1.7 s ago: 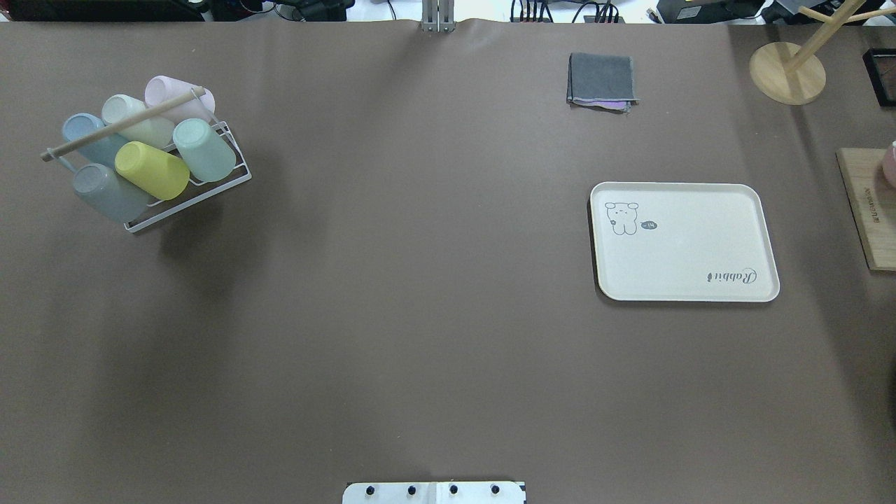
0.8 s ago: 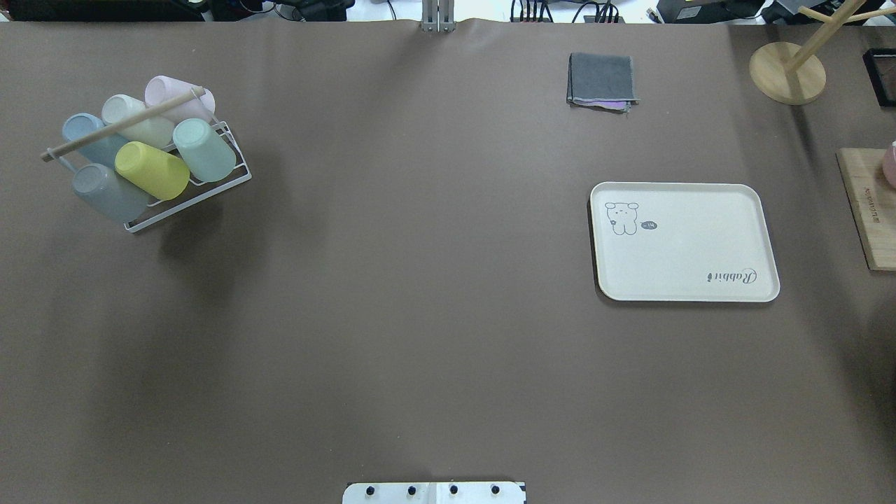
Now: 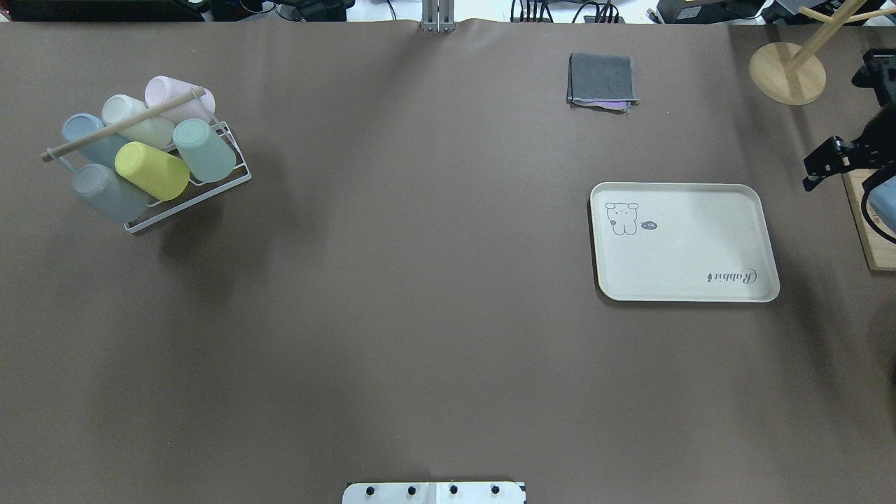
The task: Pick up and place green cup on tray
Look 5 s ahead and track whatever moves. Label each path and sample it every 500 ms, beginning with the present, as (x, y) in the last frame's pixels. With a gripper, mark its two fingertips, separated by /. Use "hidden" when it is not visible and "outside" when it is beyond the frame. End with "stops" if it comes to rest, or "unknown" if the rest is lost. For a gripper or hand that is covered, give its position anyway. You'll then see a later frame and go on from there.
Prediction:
white rectangular tray: (685, 242) (685, 242) (685, 242) (685, 242) (685, 242) (685, 242) (686, 242) (687, 242) (686, 240) (690, 225) (687, 208)
robot's left gripper: outside outside (58, 40)/(108, 81) (165, 67)/(177, 133) (221, 91)/(197, 150) (231, 103)/(188, 144) (251, 136)/(203, 167) (231, 145)/(182, 173) stops
robot's right gripper: (810, 190)/(866, 191) (769, 196)/(820, 197) (752, 214)/(798, 214) (755, 228)/(786, 228) (756, 234)/(783, 233) (755, 238)/(776, 237) (762, 240)/(771, 240) (765, 241)/(769, 241) (766, 234)/(770, 234) (775, 217)/(777, 217) (779, 204)/(781, 205)

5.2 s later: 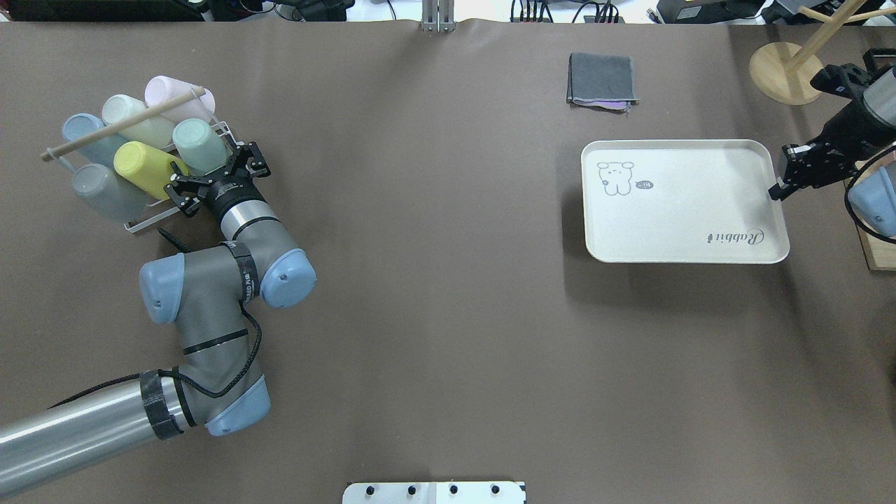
green cup: (202, 147) (200, 146) (199, 143) (189, 128) (173, 99) (210, 68) (238, 51) (364, 144) (395, 192) (414, 243) (421, 261)
white rectangular tray: (685, 202) (619, 187) (545, 195) (482, 218) (438, 238) (413, 267) (398, 284) stops
robot's left gripper: (225, 140)/(175, 164) (214, 132)/(164, 156) (218, 129)/(172, 151) (207, 119)/(170, 137) (173, 57)/(133, 79) (188, 5)/(154, 36) (277, 46)/(269, 87) (358, 123)/(370, 163) (403, 191)/(416, 231) (419, 235)/(431, 274) (425, 248)/(438, 284)
robot's right gripper: (770, 197)/(773, 198) (712, 176)/(715, 177) (636, 191)/(639, 192) (564, 220)/(567, 220) (518, 249)/(520, 249) (494, 272)/(496, 272) (489, 277)/(493, 277) (496, 253)/(527, 257) (553, 220)/(598, 226) (647, 230)/(689, 226) (748, 230)/(789, 221)

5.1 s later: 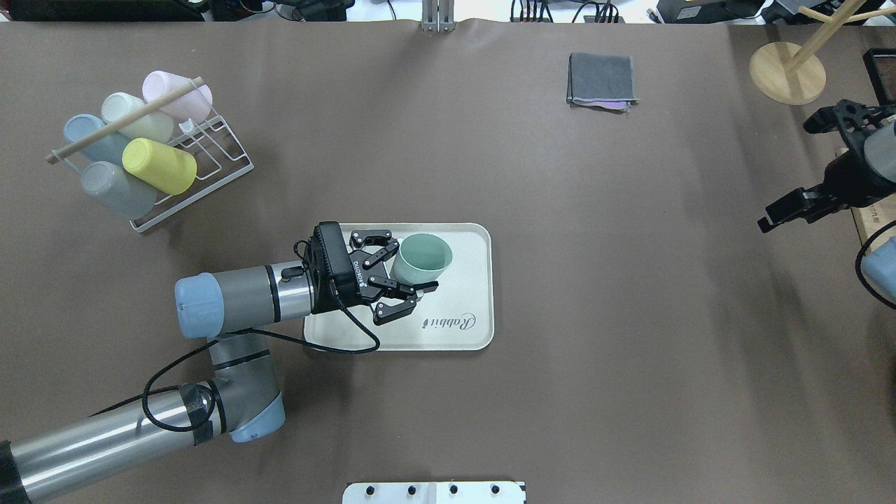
robot's left gripper: (425, 248)/(438, 284) (418, 251)/(432, 285) (421, 261)/(434, 294) (425, 262)/(438, 295) (425, 262)/(438, 296) (423, 258)/(439, 300) (427, 242)/(446, 289) (413, 161)/(440, 207) (341, 58)/(378, 97) (125, 59)/(172, 79) outside
robot's right gripper: (757, 229)/(799, 220) (845, 233)/(894, 223) outside outside outside outside outside outside outside stops

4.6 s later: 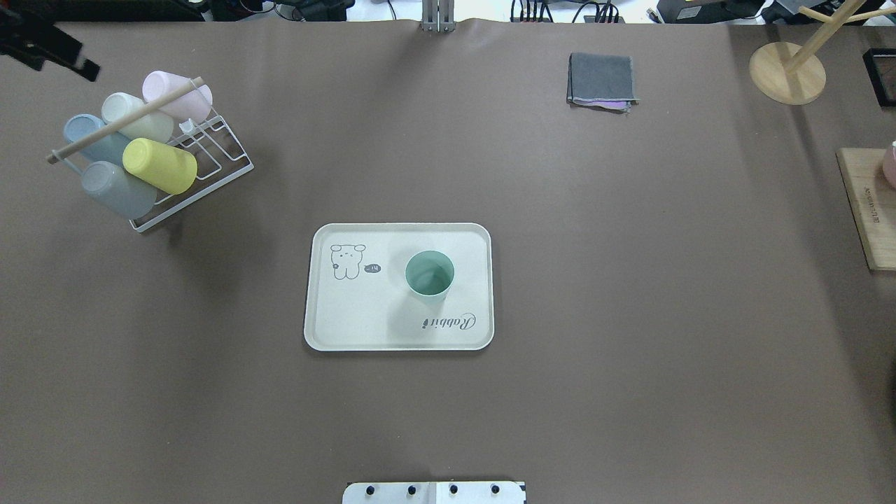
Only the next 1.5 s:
robot's left gripper: (45, 65)/(96, 76) outside outside outside

